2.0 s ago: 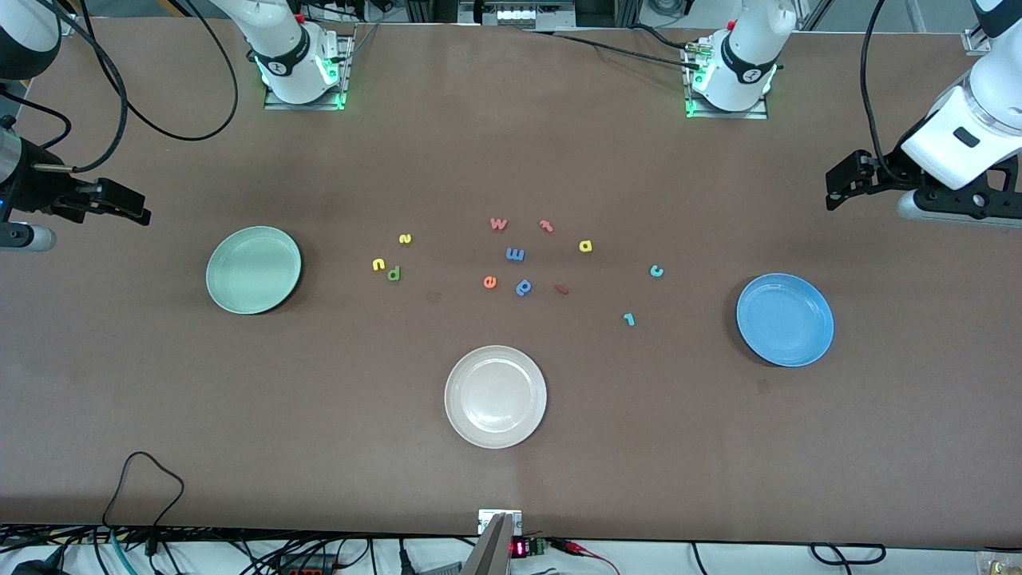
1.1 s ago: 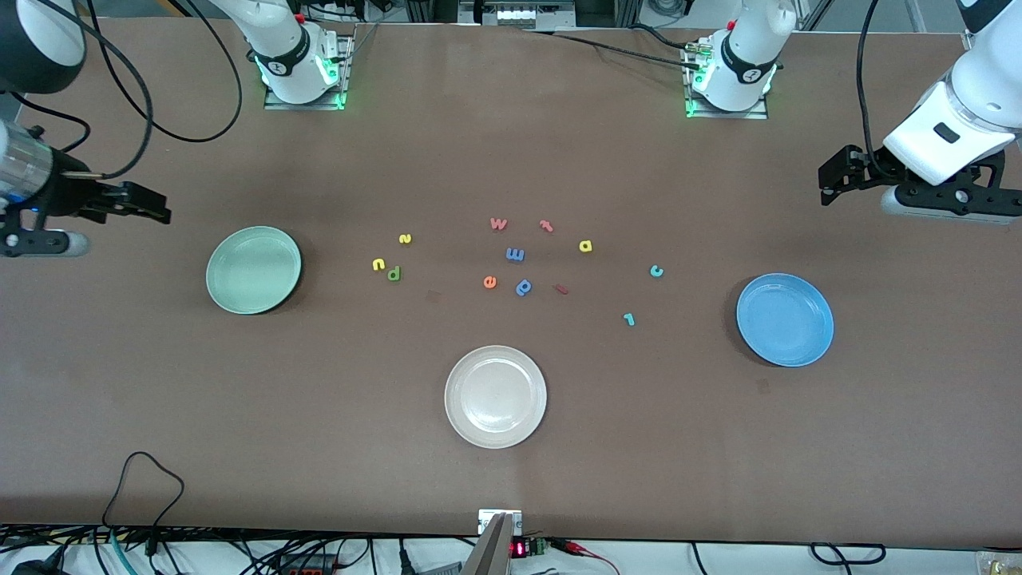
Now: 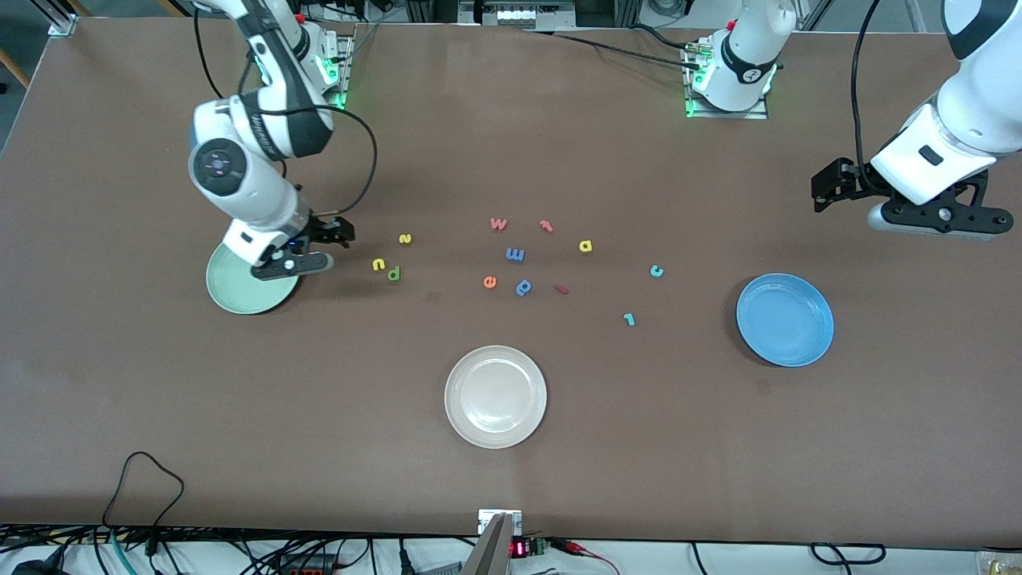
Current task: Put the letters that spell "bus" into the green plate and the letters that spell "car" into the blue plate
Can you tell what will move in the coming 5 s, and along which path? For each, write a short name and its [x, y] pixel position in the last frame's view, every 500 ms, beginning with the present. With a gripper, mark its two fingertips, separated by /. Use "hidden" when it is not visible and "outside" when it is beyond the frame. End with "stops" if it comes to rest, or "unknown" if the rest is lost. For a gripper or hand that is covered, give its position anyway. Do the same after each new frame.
yellow letter u: [378, 264] [378, 264] [378, 264] hidden hidden hidden hidden hidden hidden [286, 276] hidden
teal letter r: [629, 318] [629, 318] [629, 318] hidden hidden hidden hidden hidden hidden hidden [762, 318]
robot's left gripper: [817, 208]/[883, 214] [744, 232]/[801, 242] [641, 299]/[686, 290] [609, 323]/[649, 317] [614, 322]/[642, 319] [618, 321]/[634, 319] [624, 320]/[632, 319] [701, 321]/[710, 321] [769, 321]/[778, 321] [742, 314]/[773, 315] [649, 275]/[693, 281]
robot's right gripper: [299, 252]/[344, 245] [342, 266]/[371, 261] [355, 268]/[382, 262] [363, 272]/[389, 266] [365, 272]/[387, 267] [369, 272]/[383, 268] [370, 272]/[381, 270] [321, 283]/[332, 281] [252, 274]/[263, 274] [239, 277]/[273, 275] [281, 289]/[320, 284]

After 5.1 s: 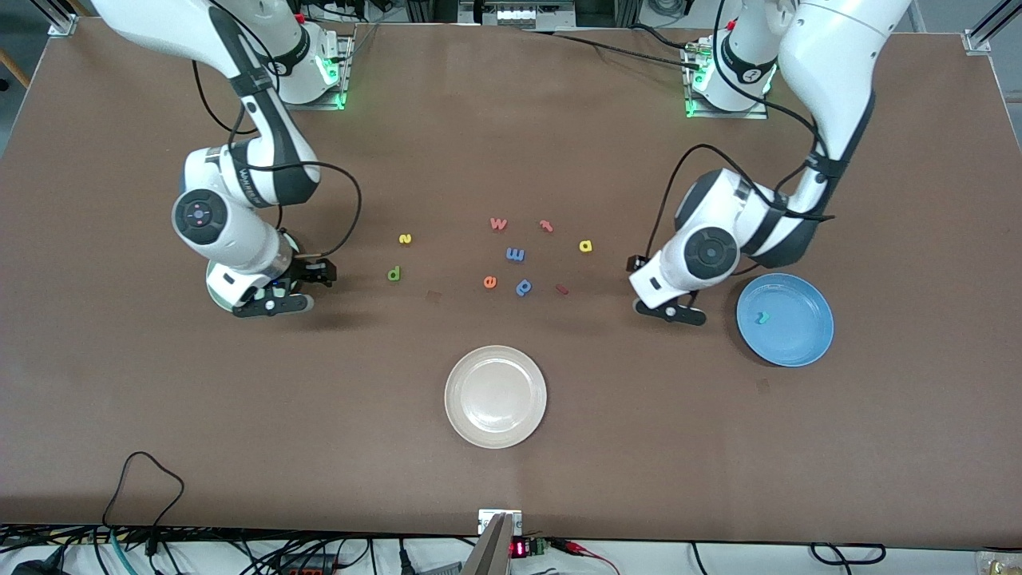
green letter b: [393, 273] [393, 273] hidden hidden hidden hidden hidden hidden hidden hidden [267, 281]
robot's left gripper: [639, 270]/[681, 279] [641, 266]/[678, 280] [647, 267]/[667, 275] [660, 270]/[672, 274] [762, 293]/[775, 298] [771, 295]/[789, 302] [733, 280]/[775, 299] [635, 259]/[680, 263] [573, 245]/[613, 245] [576, 250]/[607, 250] [573, 247]/[599, 246]
robot's right gripper: [291, 288]/[328, 283] [341, 286]/[370, 283] [379, 282]/[404, 281] [382, 282]/[405, 281] [383, 281]/[405, 280] [385, 274]/[405, 273] [384, 275]/[404, 273] [387, 277]/[401, 276] [388, 278]/[399, 277] [325, 283]/[338, 283] [247, 278]/[259, 278]

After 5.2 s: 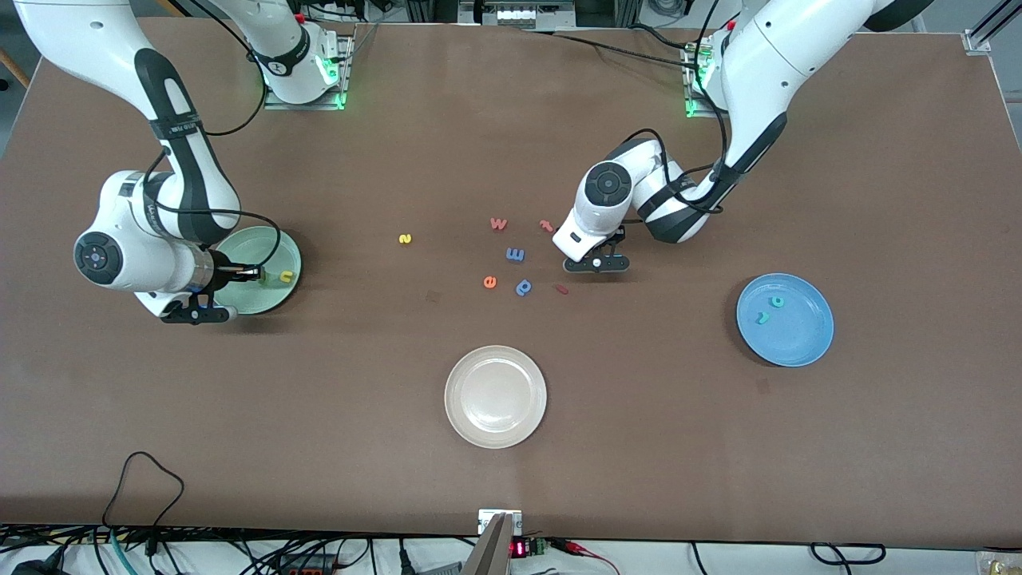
robot's left gripper: [574, 247]/[597, 246] [591, 249]/[603, 248] [659, 266]/[672, 265] [731, 289]/[744, 292] [775, 311]/[788, 318] [756, 307]/[790, 326] [793, 259]/[841, 283] [850, 232]/[910, 253] [877, 245]/[944, 252] [869, 228]/[936, 230] [859, 211]/[925, 215]
robot's right gripper: [244, 277]/[261, 276] [247, 280]/[289, 277] [319, 262]/[354, 259] [362, 252]/[394, 252] [384, 247]/[412, 248] [388, 244]/[416, 244] [389, 243]/[415, 244] [392, 241]/[418, 241] [395, 240]/[418, 240] stops

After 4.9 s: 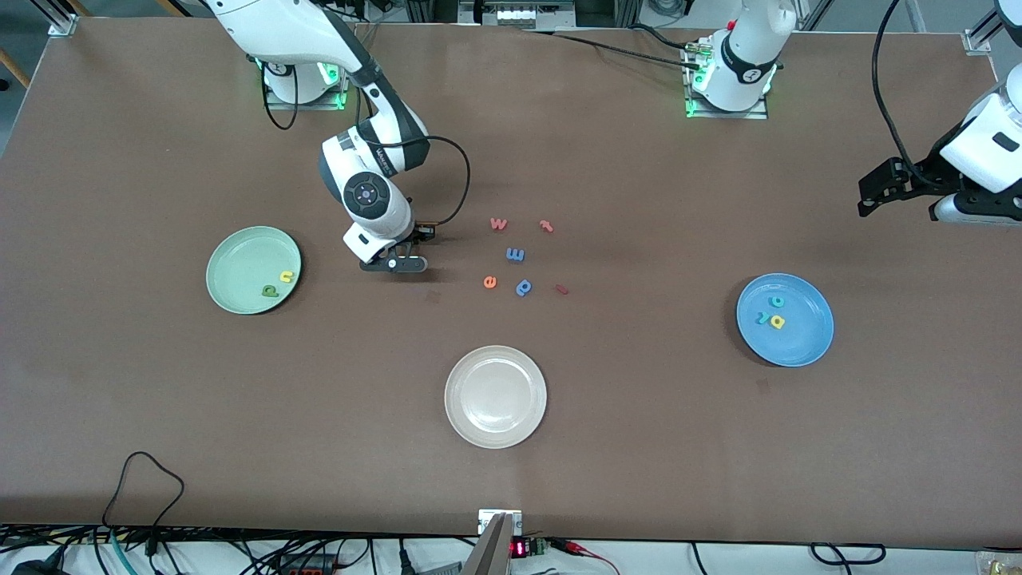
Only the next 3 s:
robot's right gripper: [403, 240]/[414, 240] [378, 252]/[390, 252] [281, 264]/[293, 264] [245, 263]/[259, 263] [204, 265]/[246, 263] [98, 236]/[156, 232] [78, 228]/[140, 224]

